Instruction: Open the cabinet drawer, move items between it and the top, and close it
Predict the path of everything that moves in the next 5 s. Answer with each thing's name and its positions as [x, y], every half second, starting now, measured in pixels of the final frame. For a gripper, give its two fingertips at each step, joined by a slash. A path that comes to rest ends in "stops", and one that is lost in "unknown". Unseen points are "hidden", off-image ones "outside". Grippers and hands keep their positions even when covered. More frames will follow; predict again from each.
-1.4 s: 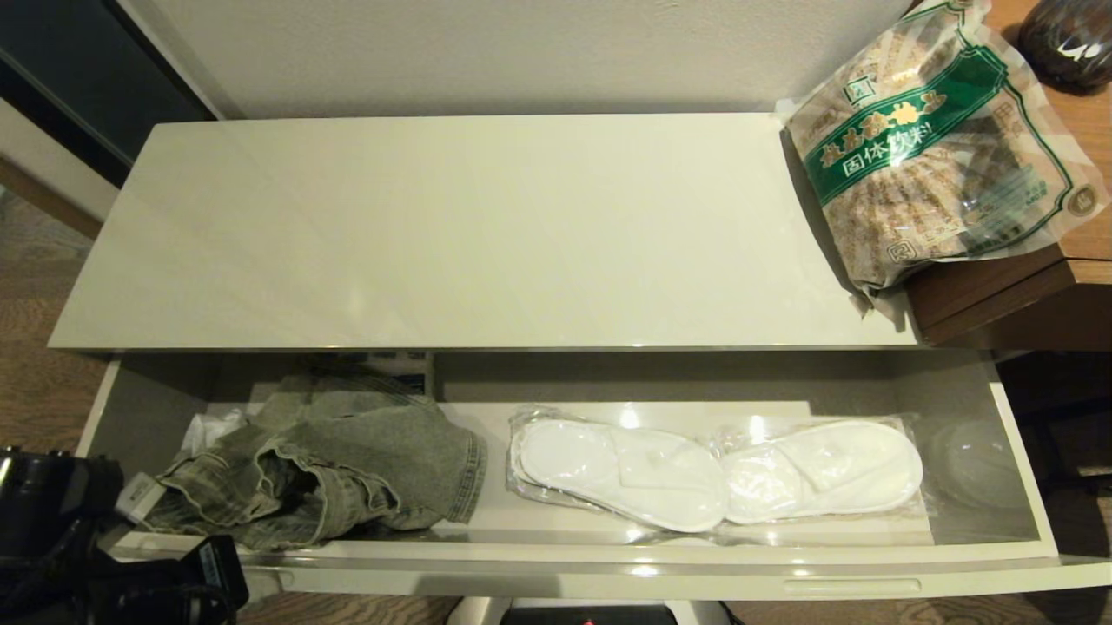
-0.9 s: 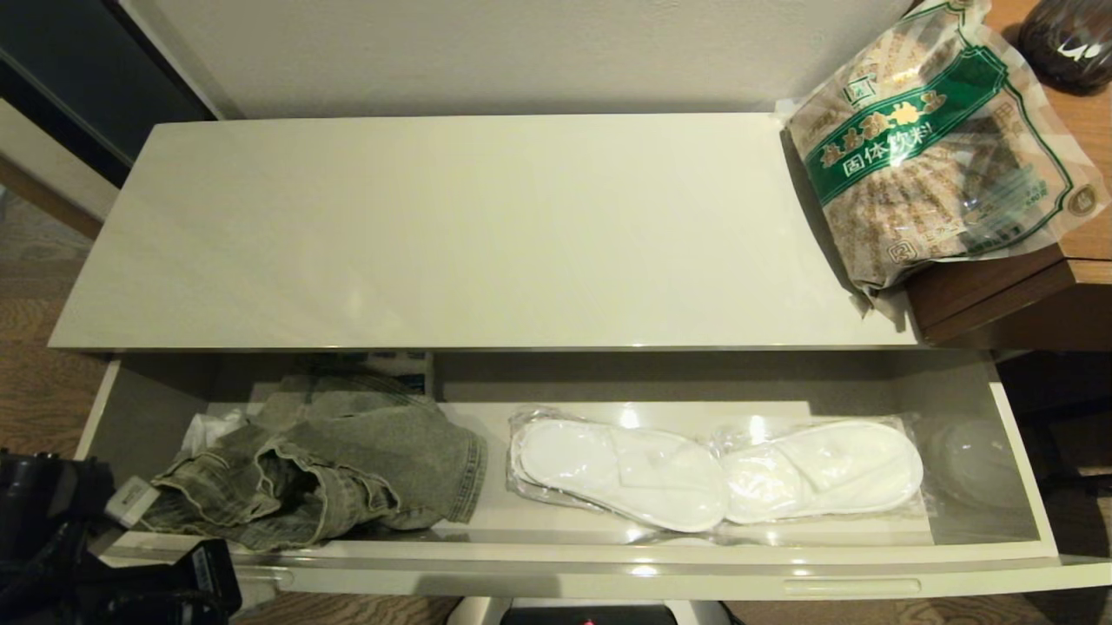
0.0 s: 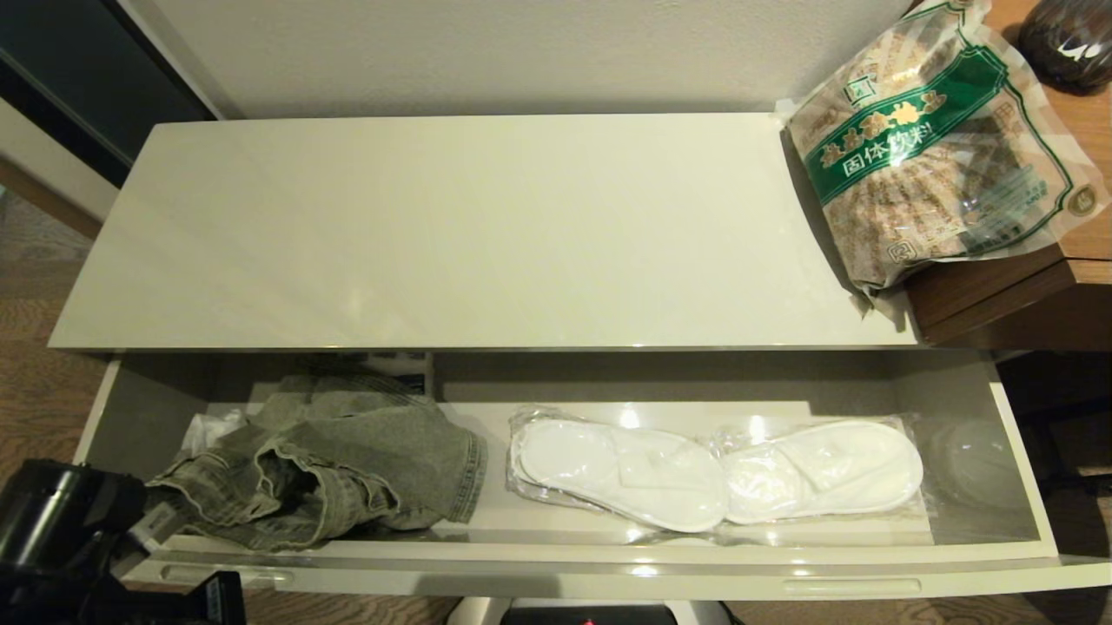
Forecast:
white cabinet drawer: [566, 474] [558, 443] [558, 388] stops
left gripper: outside [328, 540]/[325, 529] [350, 419]/[347, 409] [317, 382]/[313, 371] [248, 371]/[245, 359] outside outside outside outside outside outside

